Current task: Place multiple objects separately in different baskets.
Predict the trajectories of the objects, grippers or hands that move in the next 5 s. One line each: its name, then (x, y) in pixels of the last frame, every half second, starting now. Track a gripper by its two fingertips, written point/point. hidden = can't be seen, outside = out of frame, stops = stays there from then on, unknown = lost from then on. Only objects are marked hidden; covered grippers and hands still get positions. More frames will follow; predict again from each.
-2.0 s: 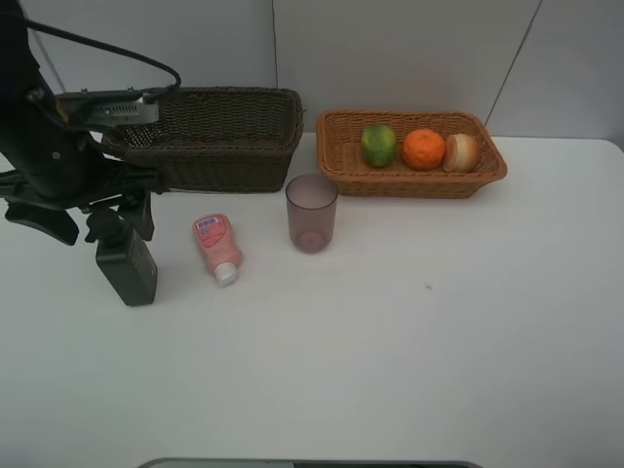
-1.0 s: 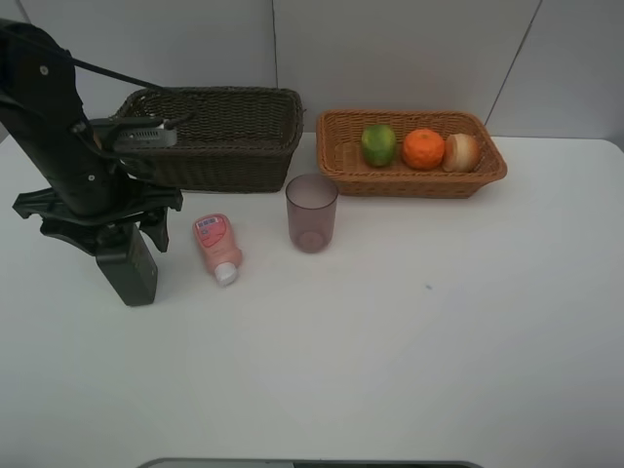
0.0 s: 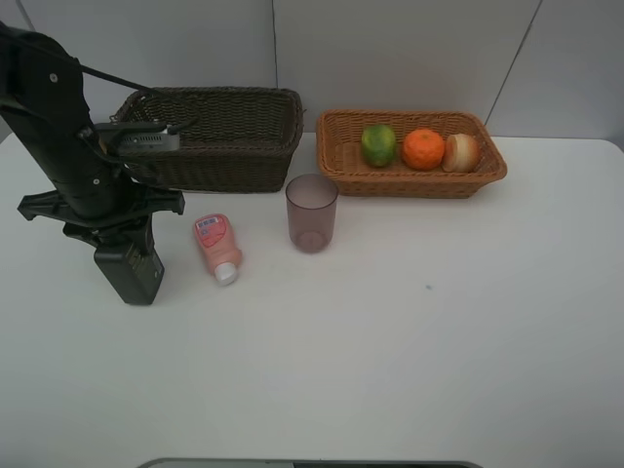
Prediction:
dark green pump bottle: (126, 261) (129, 257) (131, 171) (144, 107) (178, 121) (208, 135) (208, 143) stops
black gripper: (109, 256)/(148, 254) (112, 252)/(151, 250) (112, 163)/(153, 161) (124, 97)/(165, 96) (161, 111)/(195, 109) (192, 123)/(223, 120) (182, 123)/(233, 121) (187, 86)/(247, 88) (220, 104)/(273, 115) (261, 152)/(305, 171) (302, 199)/(337, 228)

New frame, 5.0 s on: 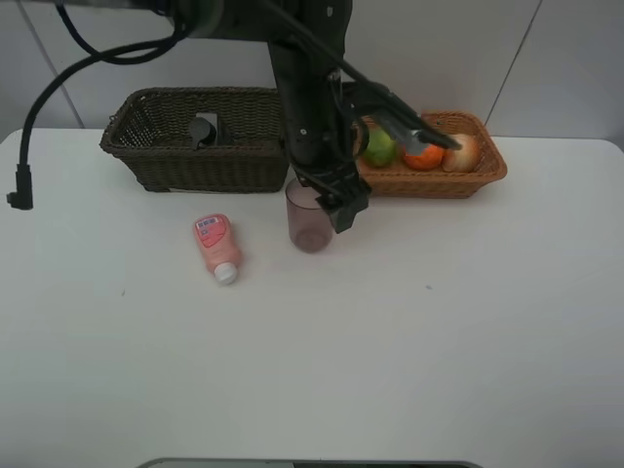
translucent purple cup: (312, 213) (312, 213) (312, 213) (313, 214) (312, 194) (307, 146) (239, 121) (168, 97) (132, 89) (151, 106) (169, 123)
black gripper: (305, 203)/(339, 232) (303, 224)/(336, 254) (300, 239)/(331, 268) (311, 237)/(322, 249) (310, 213)/(325, 227) (304, 156)/(329, 175) (233, 130)/(266, 143) (159, 105)/(199, 112) (121, 96)/(164, 99) (136, 112)/(178, 113) (150, 128)/(192, 126)

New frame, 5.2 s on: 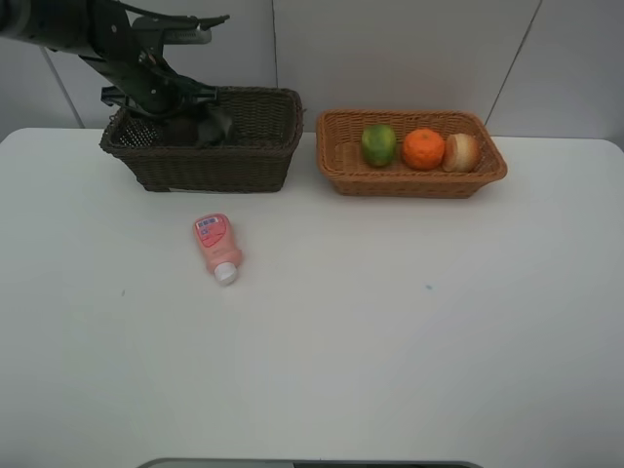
pink bottle with white cap: (217, 248) (217, 248) (217, 248) (217, 248) (217, 248) (217, 248) (215, 249) (210, 249) (212, 247) (216, 211) (220, 132)
black gripper: (156, 135)/(197, 132) (149, 107)/(201, 106) (166, 132)/(228, 131) (166, 207)/(232, 195) (173, 241)/(236, 223) (181, 258)/(240, 237) (184, 266)/(237, 247) (192, 265)/(232, 250) (196, 263)/(235, 248) (200, 232)/(236, 217) (206, 162)/(237, 146)

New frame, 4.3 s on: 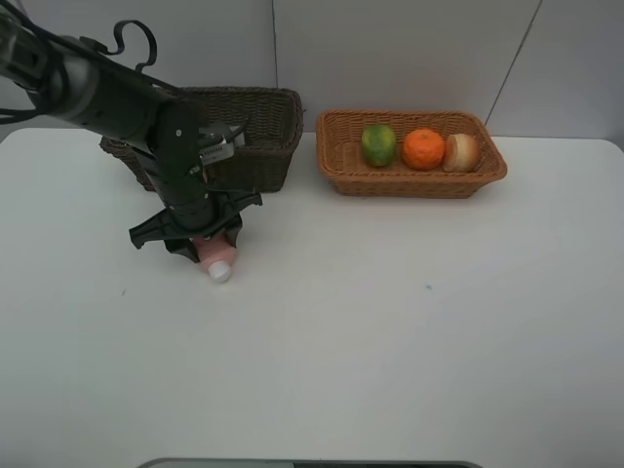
pink bottle with white cap: (214, 246) (218, 166) (223, 87) (229, 49) (239, 63) (248, 78) (257, 115) (259, 128) stops
black gripper: (197, 262)/(236, 248) (203, 193)/(237, 177) (209, 123)/(237, 107) (218, 89)/(243, 72) (231, 100)/(253, 83) (243, 111)/(264, 94) (250, 121)/(277, 102) (159, 105)/(206, 94) (38, 82)/(110, 81) outside outside

